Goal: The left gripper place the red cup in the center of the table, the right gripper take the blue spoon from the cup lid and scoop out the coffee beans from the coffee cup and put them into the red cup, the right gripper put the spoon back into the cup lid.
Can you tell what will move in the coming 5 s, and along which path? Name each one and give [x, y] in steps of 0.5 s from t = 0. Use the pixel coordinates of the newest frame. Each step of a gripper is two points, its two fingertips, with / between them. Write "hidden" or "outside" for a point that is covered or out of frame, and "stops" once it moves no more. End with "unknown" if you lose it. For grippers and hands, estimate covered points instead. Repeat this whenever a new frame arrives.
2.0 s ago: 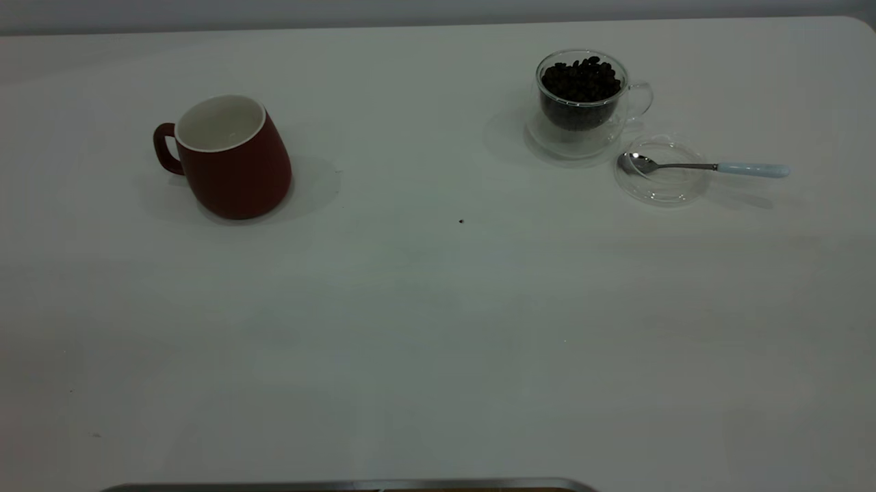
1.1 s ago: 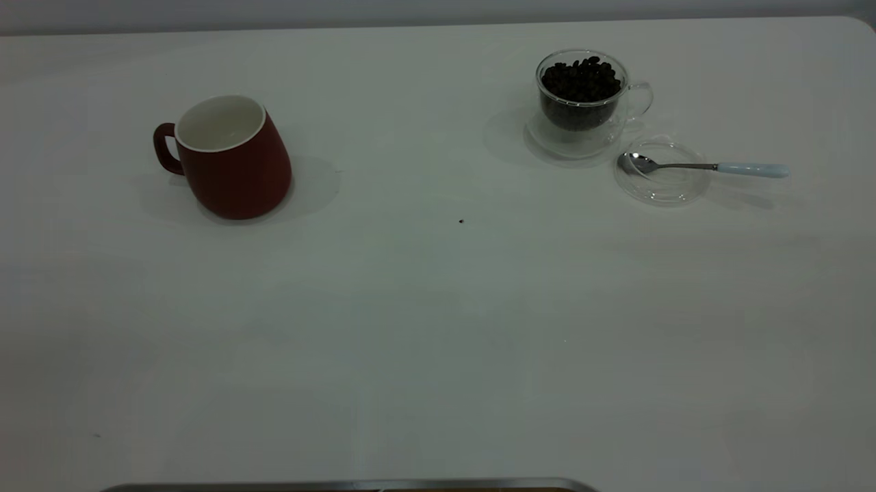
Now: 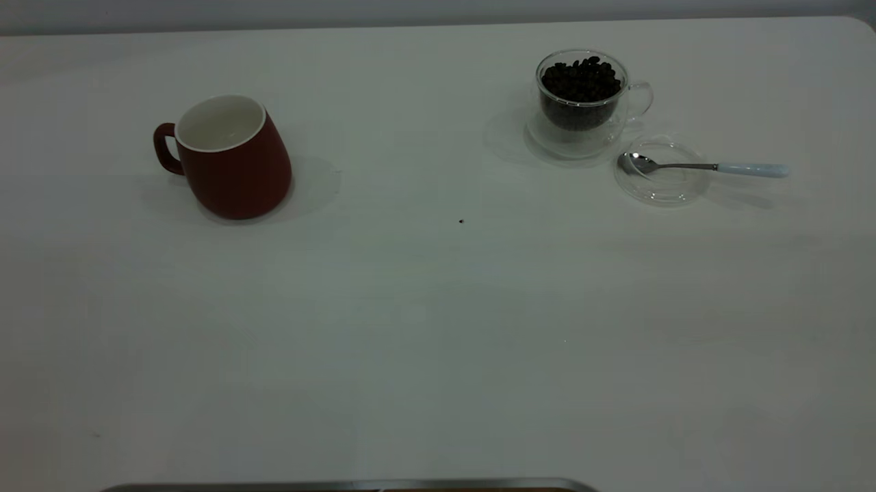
red cup: [230, 157] [230, 157] [230, 157] [230, 157] [231, 156] [236, 152] [238, 151] [285, 133] [337, 116] [356, 136] [376, 155]
robot's left gripper: outside outside [10, 32]/[69, 37] [132, 73]/[179, 82] [180, 107]/[222, 118] [199, 122]/[215, 127] [203, 123]/[211, 125] [226, 124]/[234, 127] [311, 83]/[318, 88] [349, 122]/[356, 127] [353, 122]/[361, 128]

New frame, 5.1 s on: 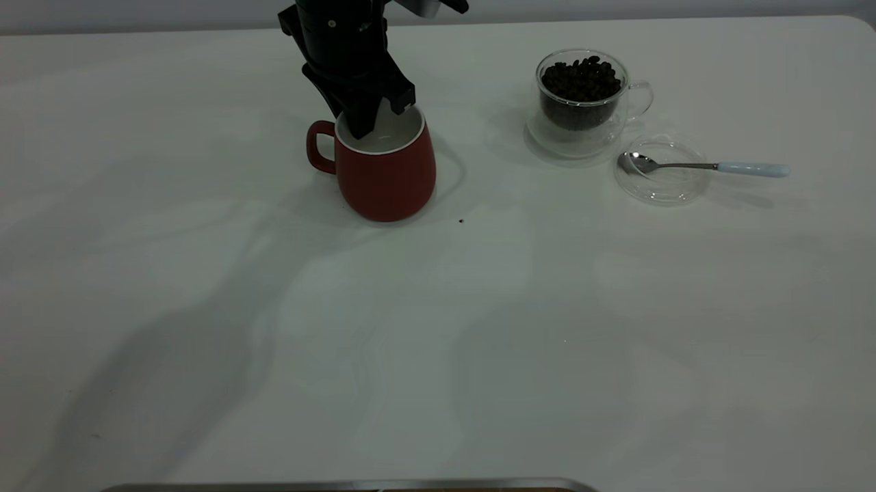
robot's left gripper: [351, 122]/[363, 131] [321, 38]/[363, 65] outside outside outside outside outside outside stops

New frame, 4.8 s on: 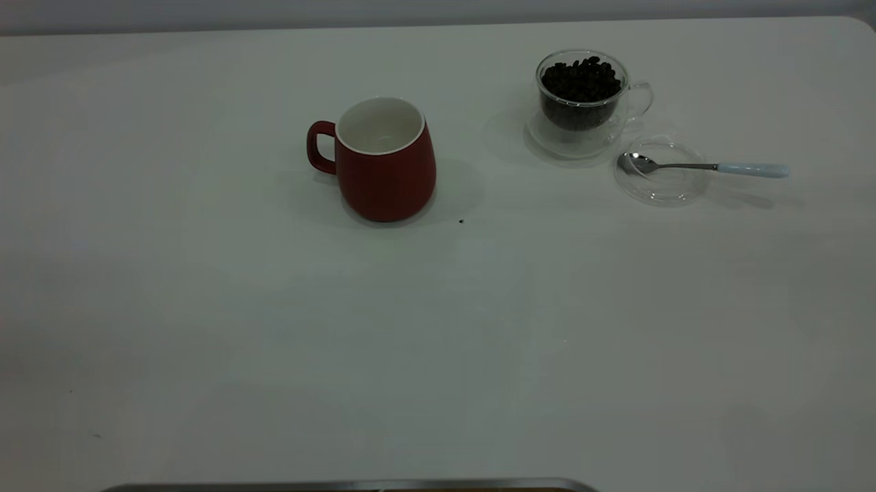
robot's right gripper: outside outside outside [856, 49]/outside [862, 81]/outside [840, 100]/[870, 145] [832, 127]/[863, 172] [835, 132]/[866, 177] [824, 140]/[853, 186] [811, 142]/[834, 186] [811, 148]/[829, 183]

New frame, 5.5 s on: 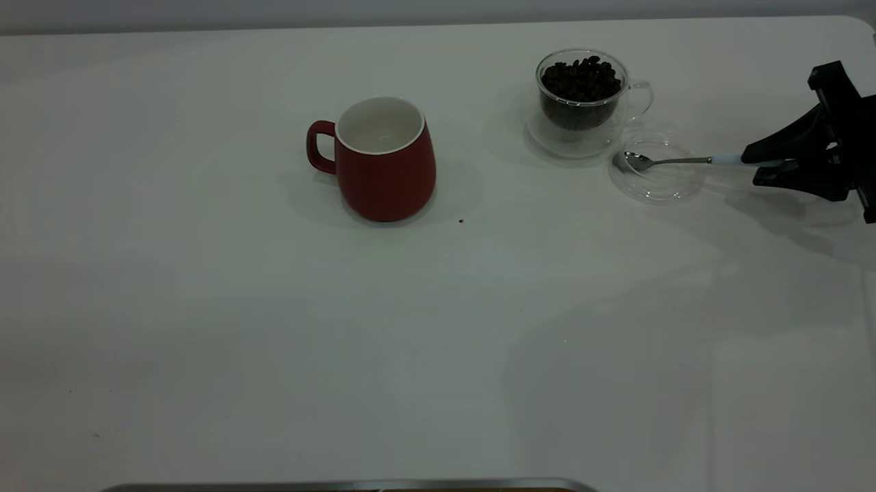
blue-handled spoon: [697, 160] [691, 154] [697, 147] [715, 113] [717, 74] [688, 69] [659, 63] [634, 68] [619, 80] [603, 81] [582, 87]
glass cup of coffee beans: [584, 102] [584, 102] [584, 102] [584, 102] [584, 102] [584, 102] [584, 102] [584, 102] [577, 103] [566, 105] [548, 105]
spoonful of coffee beans: [580, 85] [580, 85] [580, 85] [580, 85] [580, 85] [580, 85] [580, 85] [580, 85] [571, 88] [555, 91] [535, 92]
robot's right gripper: [814, 155]/[825, 175] [811, 154]/[817, 165] [806, 154]/[811, 164] [845, 110]/[850, 119] outside outside outside [740, 3]/[750, 9] [713, 29]/[722, 36] [711, 19]/[719, 27] [691, 48]/[697, 56]

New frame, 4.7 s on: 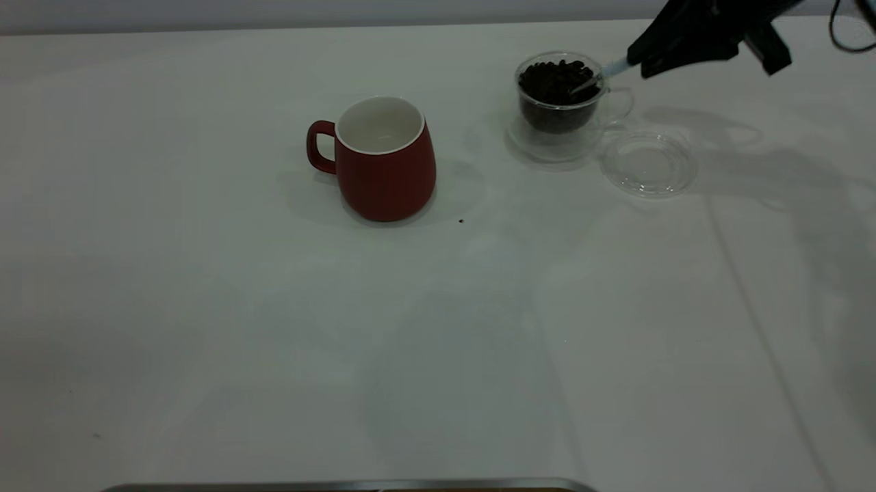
blue-handled spoon: [595, 79] [574, 91] [590, 89] [593, 81] [600, 71] [608, 60] [615, 50] [602, 36] [588, 21] [499, 41] [444, 76]
glass cup of coffee beans: [563, 105] [540, 105] [554, 104] stops
spoonful of coffee beans: [549, 92] [526, 93] [540, 93] [541, 90] [544, 84] [547, 77] [550, 70] [535, 54] [519, 37] [429, 60] [380, 99]
robot's right gripper: [702, 32]/[709, 40] [683, 50]/[689, 58] [703, 47]/[709, 56] [709, 40]/[714, 49] [717, 35]/[722, 44] [729, 28]/[733, 38] [741, 17]/[744, 28] [738, 10]/[741, 20] outside outside/[635, 9] [558, 27]/[563, 37]

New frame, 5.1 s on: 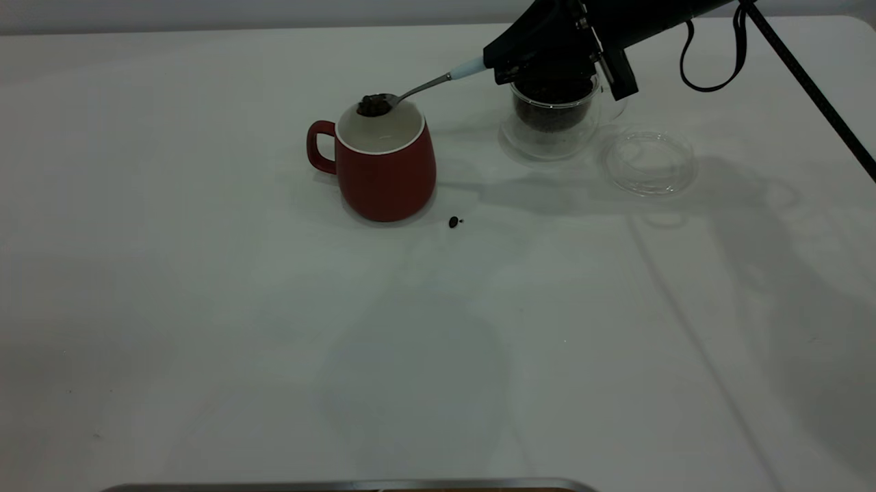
blue-handled spoon: [437, 82] [449, 92] [443, 90] [437, 28] hidden [710, 115] [701, 116] [686, 118] [692, 134] [686, 156] [679, 178]
spoonful of coffee beans: [374, 105] [387, 118] hidden hidden hidden hidden hidden hidden hidden hidden hidden
robot's right gripper: [559, 28]/[565, 38] [568, 41]/[574, 48] [566, 44]/[572, 47] [563, 9]/[568, 15] outside [815, 6]/[825, 18] [783, 114]/[793, 124] [795, 92]/[803, 102] [786, 108]/[793, 118] [743, 147]/[750, 158] [735, 165]/[742, 179]

